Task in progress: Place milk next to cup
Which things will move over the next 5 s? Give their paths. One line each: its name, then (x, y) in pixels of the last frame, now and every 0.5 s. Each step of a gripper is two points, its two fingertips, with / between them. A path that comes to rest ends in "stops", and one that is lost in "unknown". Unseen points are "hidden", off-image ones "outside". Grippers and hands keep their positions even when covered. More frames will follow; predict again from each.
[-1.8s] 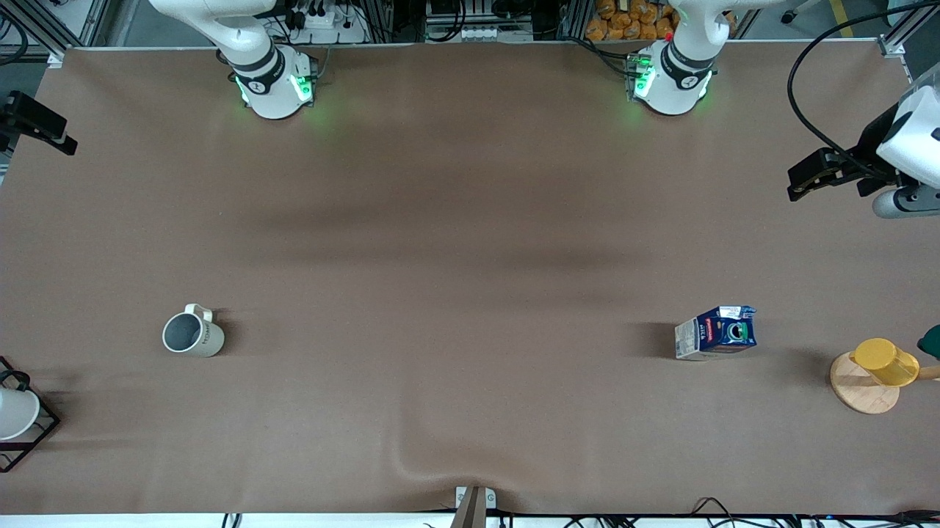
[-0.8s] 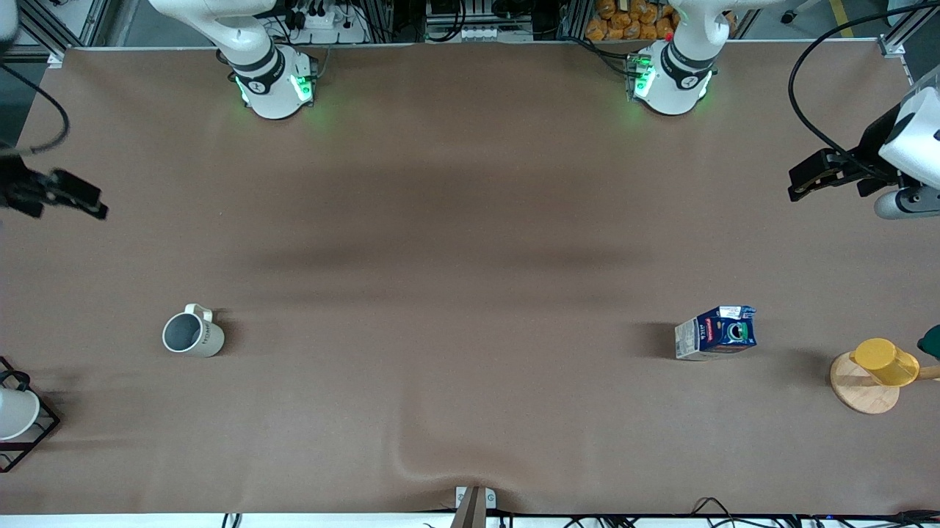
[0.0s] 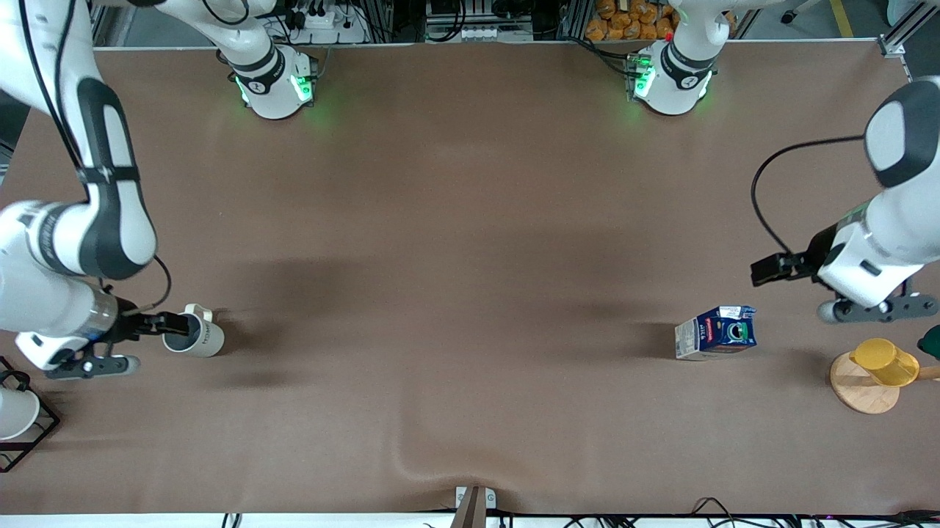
light grey mug: (192, 333) (191, 335) (190, 339) (216, 344) (316, 326) (415, 336) (448, 350) (453, 332) (461, 335) stops
blue and white milk carton: (715, 333) (715, 333) (715, 333) (715, 333) (715, 333) (715, 333) (712, 336) (687, 331) (691, 325) (685, 321) (667, 311)
robot's left gripper: (757, 280)/(812, 276) (736, 318)/(787, 315) (722, 326)/(770, 323) (714, 326)/(761, 324) (713, 326)/(755, 324) (719, 327)/(745, 326) (720, 329)/(743, 328) (694, 319)/(718, 320) (698, 313)/(723, 314) (691, 310)/(715, 310) (674, 301)/(698, 300)
robot's right gripper: (136, 335)/(182, 330) (179, 342)/(210, 339) (197, 339)/(200, 339) (215, 344)/(217, 343) (327, 321)/(330, 321) (425, 332)/(427, 333) (458, 349)/(460, 350) (460, 330)/(462, 331) (468, 332)/(470, 333) (461, 330)/(474, 336) (447, 322)/(486, 339)

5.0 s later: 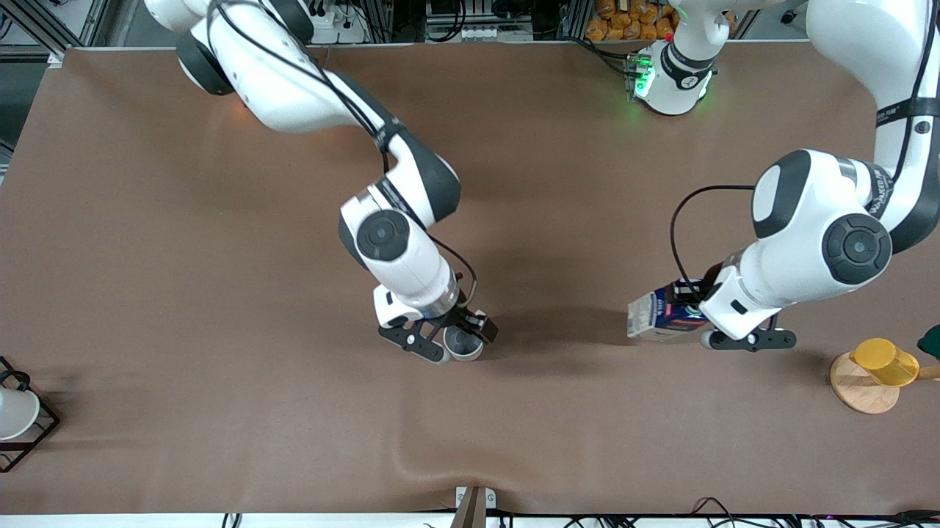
blue and white milk carton: (667, 311) (585, 278) (522, 251) (497, 252) (487, 265) (477, 276) (477, 278) stops
robot's left gripper: (674, 301)/(698, 300) (582, 262)/(605, 263) (507, 227)/(530, 227) (484, 232)/(506, 231) (475, 245)/(498, 243) (466, 257)/(488, 256) (468, 261)/(490, 259) (467, 263)/(491, 262) (457, 263)/(500, 260) (460, 267)/(505, 263) (511, 272)/(562, 262)
robot's right gripper: (447, 322)/(486, 339) (362, 297)/(408, 311) (209, 242)/(261, 250) (63, 194)/(121, 197) (19, 171)/(83, 175) (20, 167)/(84, 171) stops

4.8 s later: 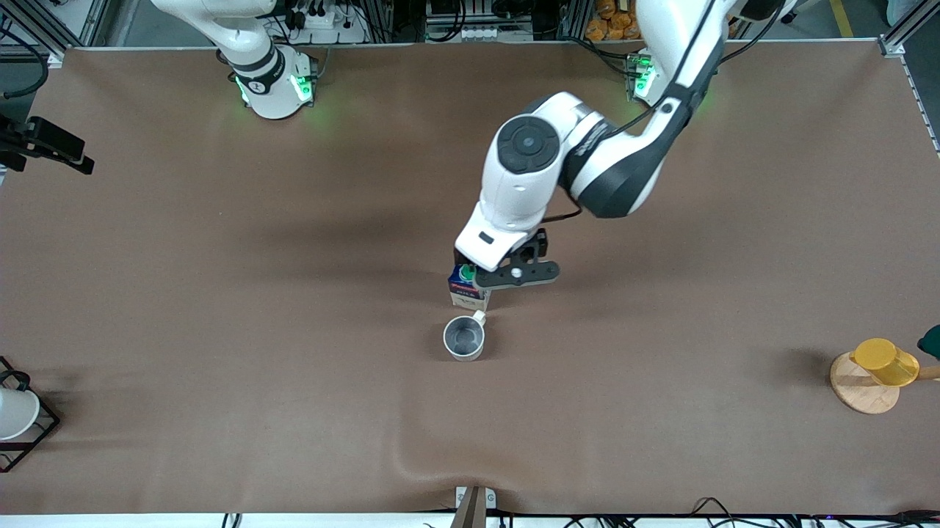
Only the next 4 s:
robot's left gripper: (474, 267)/(521, 262) (593, 268)/(647, 255) (713, 256)/(772, 244) (780, 226)/(844, 218) (786, 197)/(849, 189) (782, 171)/(844, 163) (784, 170)/(846, 162) stops

